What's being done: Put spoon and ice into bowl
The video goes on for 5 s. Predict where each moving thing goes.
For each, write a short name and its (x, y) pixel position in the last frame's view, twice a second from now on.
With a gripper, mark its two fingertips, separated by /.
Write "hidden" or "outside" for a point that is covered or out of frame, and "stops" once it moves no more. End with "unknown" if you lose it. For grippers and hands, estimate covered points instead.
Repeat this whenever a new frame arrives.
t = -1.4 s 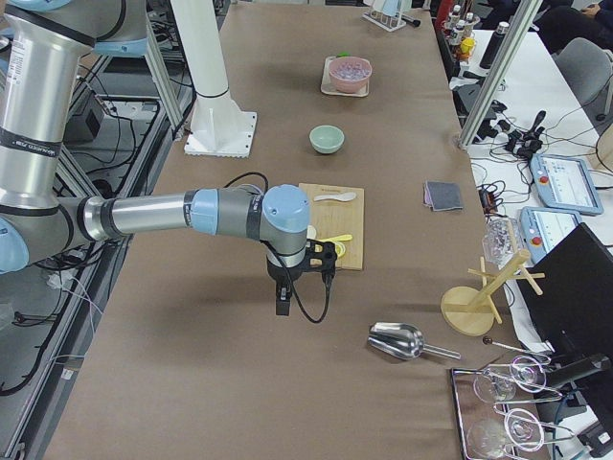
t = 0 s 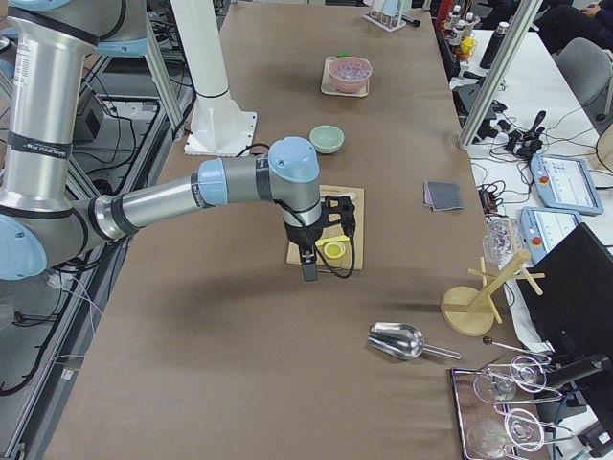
robot's left gripper: outside outside outside outside/(362, 1) (366, 22)/(361, 29) (363, 46)/(358, 53) (359, 59)/(354, 68) (356, 66)/(351, 74) (355, 70)/(351, 77) stops
robot's right gripper: (308, 247)/(312, 278) (329, 233)/(339, 263) (335, 232)/(347, 262) (350, 204)/(355, 233) (354, 183)/(355, 208) (349, 178)/(349, 200) stops

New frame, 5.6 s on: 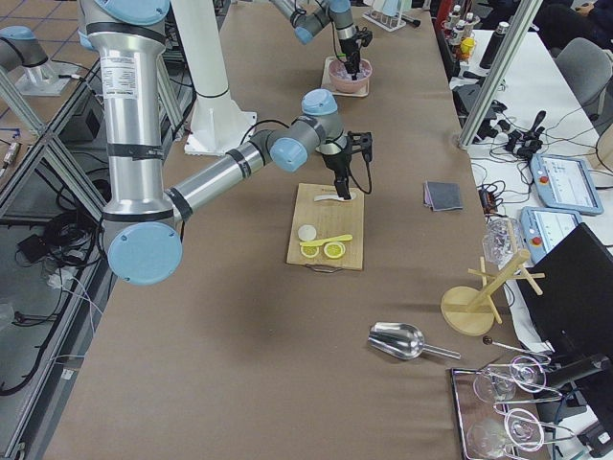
clear ice cube: (354, 76) (355, 76) (355, 73) (349, 86) (340, 105) hidden hidden hidden hidden hidden hidden
robot's left gripper: (356, 73)/(352, 79) (355, 75)/(354, 78) (356, 71)/(354, 73) (354, 79)/(354, 80) (340, 107)/(340, 109) (334, 121)/(334, 123) (328, 127)/(327, 130) (326, 125)/(325, 130) (337, 103)/(334, 108) (359, 58)/(355, 66) (371, 7)/(364, 19)
robot's right gripper: (348, 176)/(348, 198) (348, 176)/(348, 198) (348, 176)/(348, 198) (348, 176)/(347, 198) (348, 175)/(347, 197) (348, 175)/(347, 197) (348, 173)/(347, 195) (348, 172)/(347, 193) (347, 167)/(346, 189) (342, 162)/(340, 183) (334, 161)/(333, 180)

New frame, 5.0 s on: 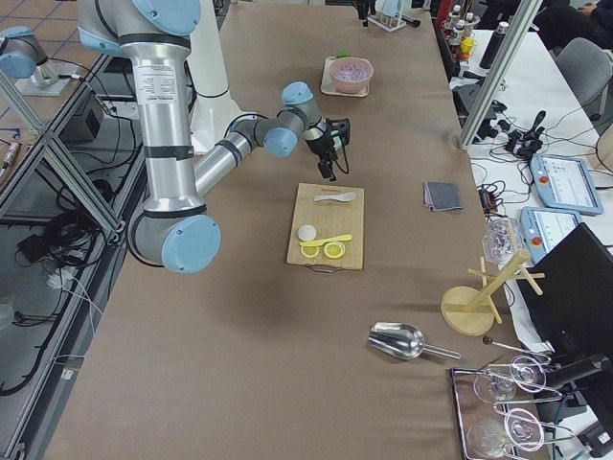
white spoon: (336, 196) (336, 196) (336, 196) (336, 196) (336, 196) (336, 196) (336, 181) (336, 165) (336, 150) (332, 148) (327, 146)
robot's left gripper: (371, 11)/(364, 22) outside outside stops
robot's right gripper: (335, 161)/(333, 180) (329, 168)/(329, 186) (329, 176)/(329, 194) (331, 188)/(331, 202) (328, 191)/(328, 202) (327, 194)/(327, 202) (328, 193)/(328, 196) (327, 174)/(328, 177) (328, 153)/(330, 155) (324, 137)/(326, 139) (322, 134)/(324, 136)

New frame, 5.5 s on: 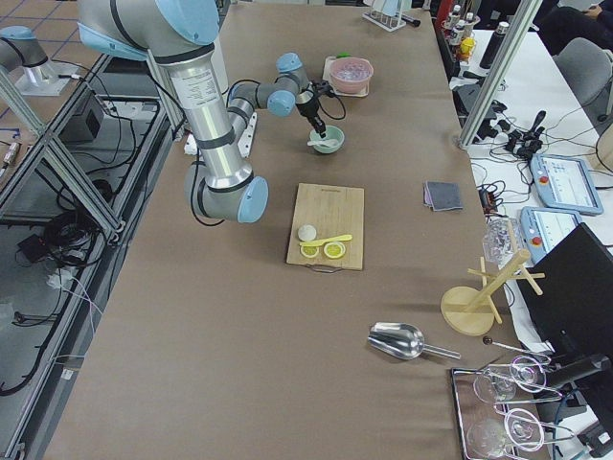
robot's right gripper: (320, 134)/(322, 136) (320, 124)/(329, 136) (345, 130)/(353, 143) (371, 153)/(380, 169) (383, 213)/(398, 234) (347, 283)/(360, 313) (321, 304)/(330, 336) (317, 297)/(323, 330) (311, 295)/(315, 328) stops

